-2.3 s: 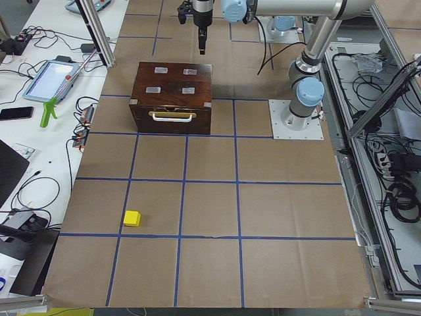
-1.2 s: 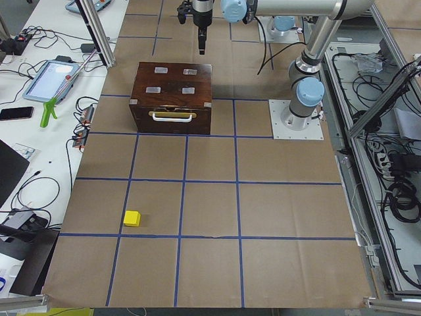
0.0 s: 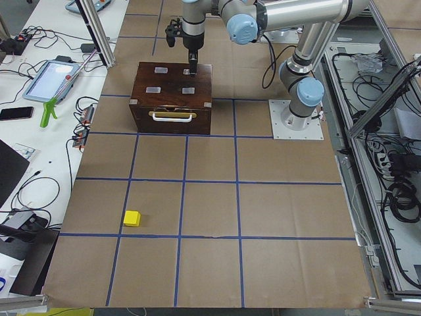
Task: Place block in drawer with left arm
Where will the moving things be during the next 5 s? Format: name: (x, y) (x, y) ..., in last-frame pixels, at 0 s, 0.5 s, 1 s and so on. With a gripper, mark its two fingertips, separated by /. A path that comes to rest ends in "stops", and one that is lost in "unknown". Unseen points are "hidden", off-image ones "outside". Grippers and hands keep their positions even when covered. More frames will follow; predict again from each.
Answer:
robot's left gripper: (192, 84)/(192, 68) (183, 105)/(184, 87) (177, 120)/(178, 99) (175, 128)/(175, 107) (174, 132)/(175, 112) (174, 134)/(174, 115) (174, 137)/(174, 117) (174, 138)/(174, 119) (173, 141)/(173, 122) (172, 144)/(173, 125) (172, 148)/(174, 129)

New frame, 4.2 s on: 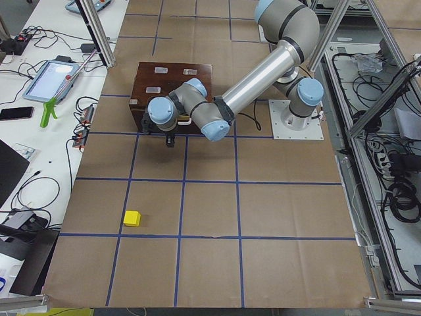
wooden drawer with white handle: (171, 105) (171, 109) (171, 112) (170, 116) (170, 122) (170, 127) stops
robot's left gripper: (173, 142)/(173, 123) (172, 146)/(173, 127) (172, 149)/(174, 130) (173, 155)/(175, 136) (173, 162)/(175, 142) (172, 168)/(174, 148) (172, 171)/(174, 151) (160, 177)/(163, 155) (135, 198)/(140, 176) (124, 215)/(129, 192) (125, 222)/(130, 200)

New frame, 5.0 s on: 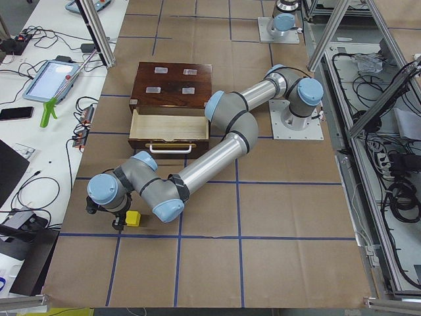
yellow block: (132, 219) (132, 218) (132, 218) (134, 213) (137, 207) (139, 201) (142, 199) (144, 197) (148, 187) (154, 170) (163, 145)
robot's left gripper: (125, 223)/(130, 201) (129, 224)/(134, 202) (131, 224)/(135, 203) (131, 223)/(135, 206) (132, 218)/(134, 205) (139, 207)/(141, 194) (145, 203)/(146, 190) (146, 202)/(147, 189) (148, 197)/(149, 184) (154, 176)/(155, 163) (164, 150)/(163, 137)

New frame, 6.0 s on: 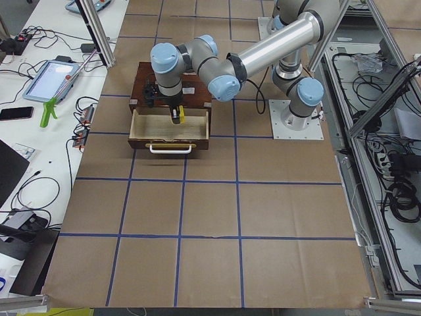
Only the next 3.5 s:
yellow block: (178, 115) (177, 120) (176, 125) (175, 128) stops
robot's left gripper: (177, 123)/(176, 112) (177, 119)/(177, 109) (175, 126)/(175, 117) (171, 126)/(172, 111) (175, 115)/(175, 99) (183, 82)/(180, 68) (193, 59)/(190, 46) (198, 54)/(197, 41)

